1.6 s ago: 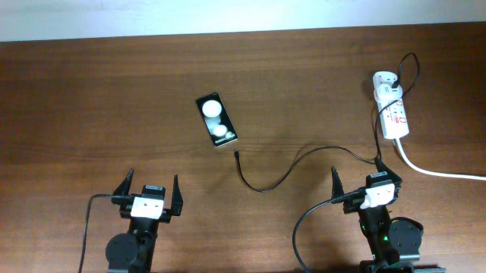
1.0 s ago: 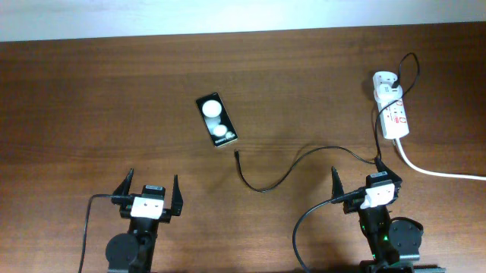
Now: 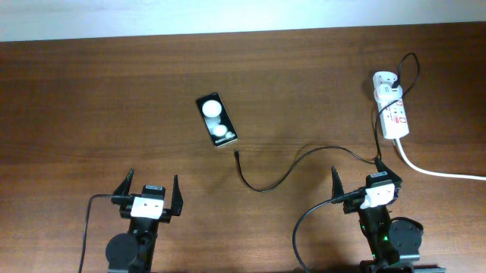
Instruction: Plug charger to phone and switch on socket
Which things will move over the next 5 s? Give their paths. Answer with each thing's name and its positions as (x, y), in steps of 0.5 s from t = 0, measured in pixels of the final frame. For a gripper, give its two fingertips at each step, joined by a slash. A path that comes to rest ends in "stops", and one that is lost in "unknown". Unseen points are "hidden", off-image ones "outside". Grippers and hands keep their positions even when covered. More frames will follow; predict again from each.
robot's left gripper: (133, 171)/(174, 176) (133, 171)/(174, 176) (133, 171)/(174, 176) (133, 171)/(174, 176) (133, 171)/(174, 176) (133, 171)/(174, 176) (133, 171)/(174, 176) (138, 159)/(180, 169) (162, 136)/(199, 154) (175, 121)/(208, 135) (172, 123)/(205, 134)

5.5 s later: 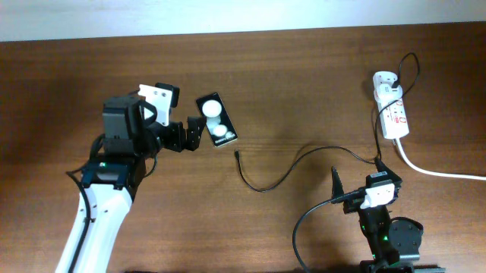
robot's left gripper: (169, 113)/(203, 120) (166, 107)/(200, 111) (162, 111)/(197, 114) (158, 101)/(194, 102) (170, 103)/(207, 104) (179, 107)/(214, 107) (169, 110)/(204, 106) stops

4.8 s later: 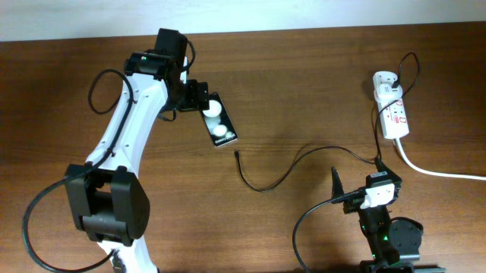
black smartphone: (216, 119) (216, 119) (216, 119) (216, 119) (216, 119) (216, 120) (216, 122) (216, 122) (216, 116) (224, 116) (237, 112)
robot's left gripper: (167, 110)/(203, 106) (165, 92)/(202, 85) (192, 110)/(224, 100) (199, 116)/(229, 107) (200, 120)/(231, 112) (201, 123)/(229, 116) (204, 122)/(228, 116) (204, 123)/(228, 121) (204, 114)/(228, 111) (214, 117)/(238, 113) (227, 116)/(248, 108)

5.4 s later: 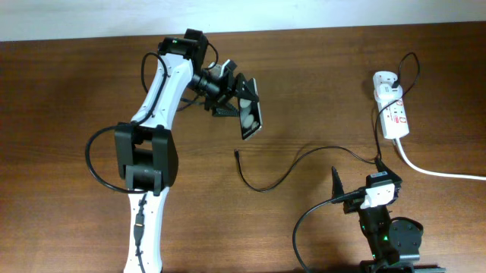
black smartphone: (248, 109) (251, 109) (256, 108) (257, 104) (255, 100) (250, 95) (235, 89) (229, 86) stops
robot's left gripper: (242, 113)/(257, 99) (244, 116)/(258, 98) (250, 114)/(262, 93) (255, 113)/(264, 87) (255, 113)/(263, 86) (243, 107)/(249, 80) (225, 101)/(229, 74) stops

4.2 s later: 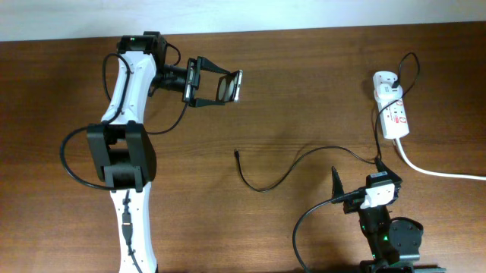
black smartphone: (229, 86) (229, 87) (229, 87) (229, 88) (229, 89) (229, 89) (228, 89) (225, 93) (220, 103) (219, 111) (230, 115)
robot's left gripper: (225, 101)/(229, 74) (225, 101)/(229, 74) (225, 101)/(229, 74) (224, 103)/(228, 76) (224, 103)/(228, 76) (224, 103)/(228, 76) (223, 102)/(228, 75) (223, 102)/(228, 75) (210, 115)/(220, 92) (213, 122)/(225, 101) (225, 125)/(238, 104)
robot's right gripper: (334, 168)/(374, 159) (334, 168)/(374, 159) (334, 168)/(374, 159) (335, 167)/(376, 159) (328, 170)/(366, 159) (326, 175)/(362, 164) (326, 165)/(362, 156) (330, 128)/(363, 124) (263, 109)/(286, 111) (240, 115)/(258, 121) (238, 119)/(251, 125)

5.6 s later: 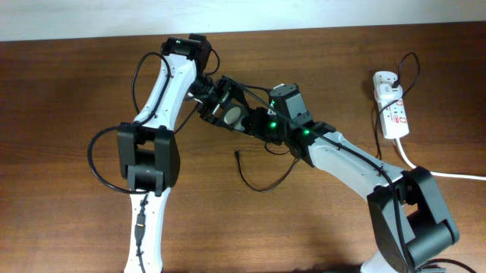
black smartphone: (242, 119) (240, 123) (252, 123) (284, 124) (321, 154) (340, 178) (346, 153) (340, 115) (311, 84) (310, 72) (312, 73)
robot's left gripper: (234, 128)/(247, 107) (240, 116)/(243, 111) (235, 118)/(241, 108) (204, 114)/(214, 100) (211, 101)/(222, 88) (237, 86)/(245, 73) (241, 75)/(247, 63) (262, 74)/(266, 64) (272, 65)/(277, 55) (294, 64)/(302, 54) (306, 67)/(312, 60)
robot's right gripper: (243, 122)/(247, 124) (241, 124)/(242, 124) (247, 120)/(248, 120) (293, 120)/(293, 120) (333, 162)/(333, 162) (339, 177)/(339, 177) (352, 162)/(352, 162) (345, 117)/(345, 117) (310, 81)/(310, 81) stops

